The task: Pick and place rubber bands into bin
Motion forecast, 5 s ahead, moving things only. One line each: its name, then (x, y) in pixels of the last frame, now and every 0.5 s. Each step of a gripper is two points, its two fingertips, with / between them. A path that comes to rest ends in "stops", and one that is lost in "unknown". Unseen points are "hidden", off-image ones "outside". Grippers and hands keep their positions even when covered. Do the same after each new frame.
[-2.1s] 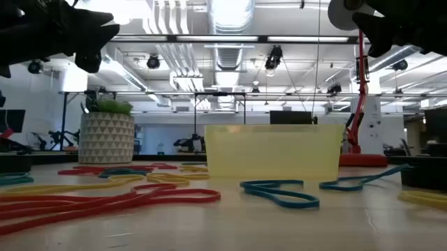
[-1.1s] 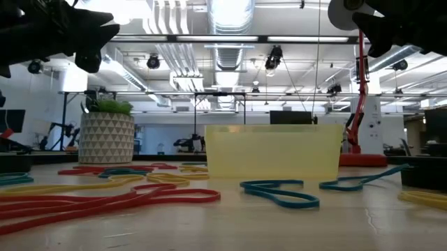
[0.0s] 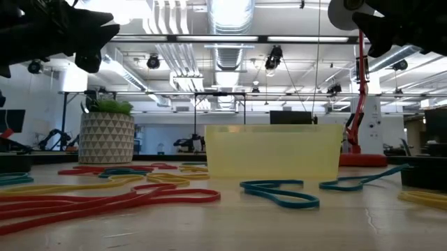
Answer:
robot's left gripper: (125, 38)/(119, 30) (116, 4)/outside outside (118, 4)/outside (132, 25)/(126, 11) (158, 5)/outside outside (106, 31)/(98, 9) (111, 106)/(107, 98) (139, 133)/(142, 133) (165, 137)/(167, 137)
robot's right gripper: outside/(351, 15) outside/(350, 15) (349, 16)/(342, 40) (342, 7)/(335, 32) outside outside outside outside (379, 13)/(374, 27) (369, 28)/(367, 39) (363, 32)/(360, 43)

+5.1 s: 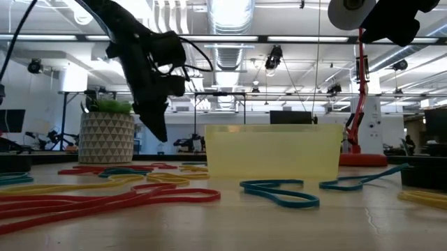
thin red rubber band: (161, 167) (161, 167) (162, 167) (162, 167) (166, 154) (175, 122) (192, 89) (232, 100) hidden hidden hidden
robot's left gripper: (163, 140)/(164, 140) (161, 152)/(159, 153) (162, 161)/(160, 164) (153, 177)/(151, 177) (155, 170)/(155, 170) (169, 129)/(169, 129) (193, 65)/(193, 65) (231, 68)/(231, 68) (246, 98)/(246, 98) (236, 68)/(237, 62) (219, 25)/(220, 17)
robot's right gripper: (362, 31)/(360, 42) (363, 34)/(360, 47) (362, 35)/(359, 48) (362, 36)/(359, 47) (361, 36)/(359, 46) (361, 37)/(359, 46) (357, 39)/(356, 46) (357, 39)/(356, 46) (363, 39)/(361, 48) (440, 66)/(428, 77) outside/(433, 122)

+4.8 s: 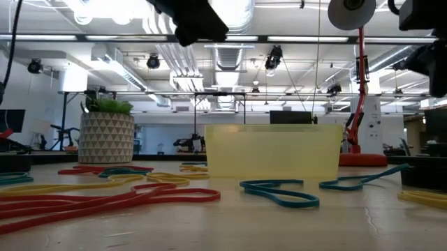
large black rubber band: (427, 173) (427, 173) (427, 173) (425, 176) (424, 156) (388, 68) (289, 64) (268, 114) (260, 158) hidden hidden
robot's left gripper: (225, 36)/(226, 29) (214, 20)/(214, 11) (210, 2)/outside outside outside outside (188, 16)/(187, 5) (167, 42)/(167, 31) (165, 48)/(164, 37) (93, 99)/(89, 94) (35, 112)/(33, 109)
robot's right gripper: outside/(437, 100) outside/(428, 151) (434, 177)/(419, 175) (431, 183)/(429, 183) (425, 144)/(425, 144) (358, 28)/(358, 28) (281, 41)/(281, 41) (261, 91)/(261, 91) (257, 107)/(257, 109) (273, 56)/(272, 65) (324, 12)/(319, 25)

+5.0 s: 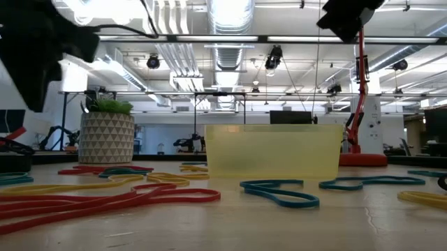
wide black rubber band: (14, 165) (14, 165) (14, 165) (14, 165) (14, 164) (29, 149) (95, 89) (184, 74) (240, 99) (245, 111) hidden
robot's left gripper: (35, 112)/(33, 109) (14, 127)/(8, 127) (6, 149)/outside (2, 164)/outside outside (12, 153)/(12, 153) (86, 86)/(86, 86) (193, 78)/(193, 78) (244, 103)/(244, 103) (246, 109)/(247, 109) (236, 89)/(237, 85)
robot's right gripper: (324, 12)/(319, 25) (342, 11)/(336, 23) (340, 10)/(334, 21) (336, 13)/(332, 23) (335, 12)/(331, 21) (332, 13)/(329, 22) (331, 16)/(328, 23) (325, 5)/(323, 12) (326, 6)/(324, 14) (328, 12)/(326, 21) (390, 18)/(384, 32)

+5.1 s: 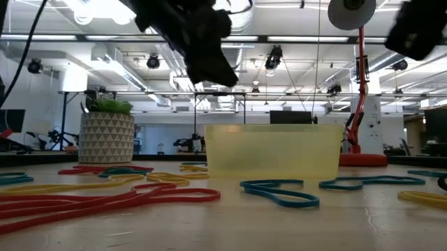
robot's left gripper: (232, 82)/(233, 78) (207, 45)/(207, 40) (199, 51)/(199, 46) (201, 49)/(201, 44) (201, 49)/(201, 44) (202, 48)/(202, 43) (202, 48)/(202, 43) (207, 39)/(207, 34) (208, 37)/(208, 31) (207, 39)/(207, 34) (206, 41)/(206, 35)
robot's right gripper: (411, 18)/(403, 33) outside outside outside outside outside outside outside outside outside outside

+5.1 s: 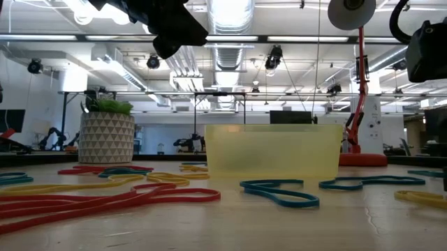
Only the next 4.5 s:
wide black rubber band: (446, 180) hidden (369, 42) (310, 74) hidden hidden hidden hidden hidden hidden
robot's left gripper: (206, 41)/(206, 35) (206, 41)/(206, 35) (206, 41)/(206, 35) (206, 37)/(206, 31) (206, 35)/(206, 28) (206, 36)/(206, 29) (189, 52)/(188, 45) (125, 84)/(121, 79) (43, 99)/(41, 94) outside/(3, 116)
robot's right gripper: outside outside (430, 81)/(430, 81) (301, 79)/(301, 79) (281, 111)/(281, 111) (274, 107)/(276, 109) (275, 65)/(277, 72) (308, 16)/(304, 29) (352, 22)/(345, 35) (356, 47)/(348, 61)

